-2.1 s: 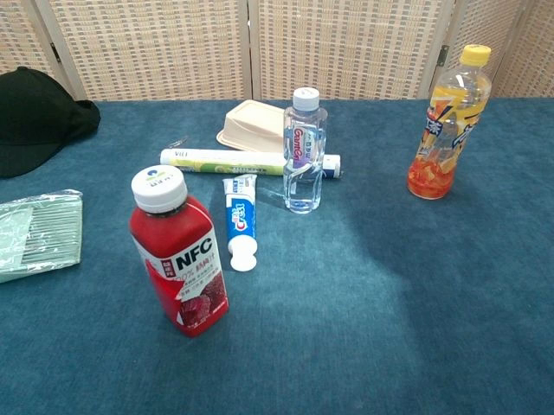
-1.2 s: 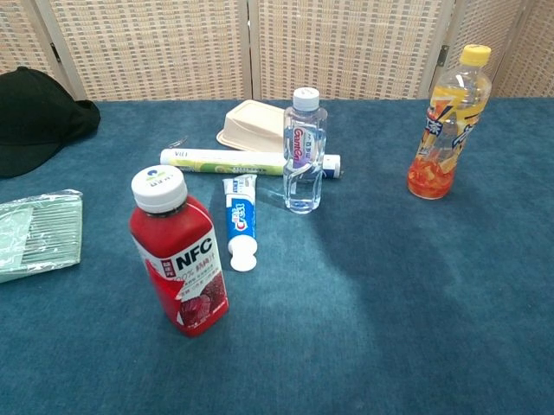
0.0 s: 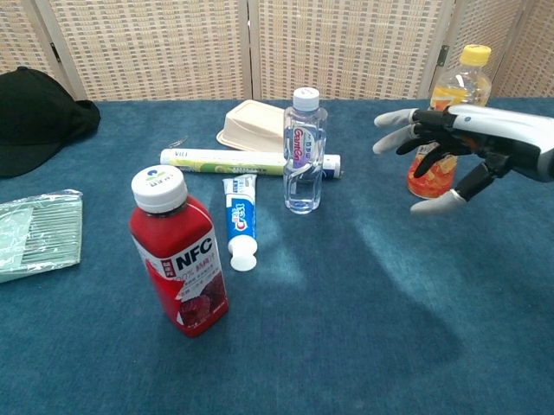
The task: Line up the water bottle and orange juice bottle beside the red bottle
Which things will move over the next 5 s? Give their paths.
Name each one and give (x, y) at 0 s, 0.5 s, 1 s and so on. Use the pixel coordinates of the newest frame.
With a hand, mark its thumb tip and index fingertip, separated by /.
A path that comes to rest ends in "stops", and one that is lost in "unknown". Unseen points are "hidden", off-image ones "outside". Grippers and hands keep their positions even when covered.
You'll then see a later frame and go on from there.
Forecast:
clear water bottle with white cap: (304, 153) (304, 153) (304, 153) (305, 153) (314, 154) (339, 167) (338, 207) (312, 236) (304, 248) (303, 256) (302, 258)
five-fingered robot hand: (412, 209)/(376, 121) (358, 193)/(336, 115) (321, 182)/(311, 113) (302, 178)/(296, 121) (314, 173)/(301, 125) (345, 190)/(320, 140) (347, 235)/(305, 187) (323, 266)/(274, 224) (316, 279)/(265, 236) (320, 288)/(264, 230) (355, 273)/(285, 163)

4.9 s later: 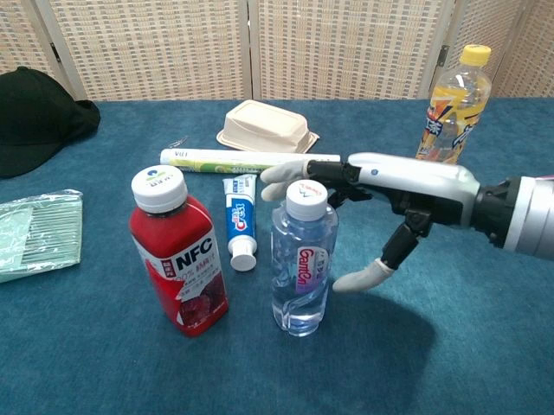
orange drink bottle with yellow cap: (449, 124) (449, 124) (449, 124) (449, 124) (449, 124) (449, 124) (449, 125) (462, 123) (453, 158) (424, 202) (425, 224)
five-fingered robot hand: (334, 287)/(261, 176) (438, 216)/(377, 108) (536, 218)/(487, 113) (549, 195)/(539, 93) (517, 158)/(509, 75) (469, 150)/(474, 80) (451, 142)/(451, 94) (465, 139)/(459, 92) (464, 182)/(448, 120) (440, 231)/(406, 170) (443, 256)/(395, 199)

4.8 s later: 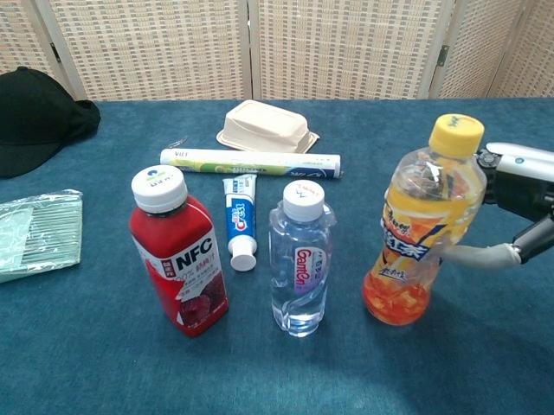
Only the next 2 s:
orange drink bottle with yellow cap: (424, 220) (428, 231) (432, 238) stops
five-fingered robot hand: (441, 252)/(398, 191) (445, 262)/(389, 210) (453, 275)/(384, 200) (505, 240)/(437, 130) outside

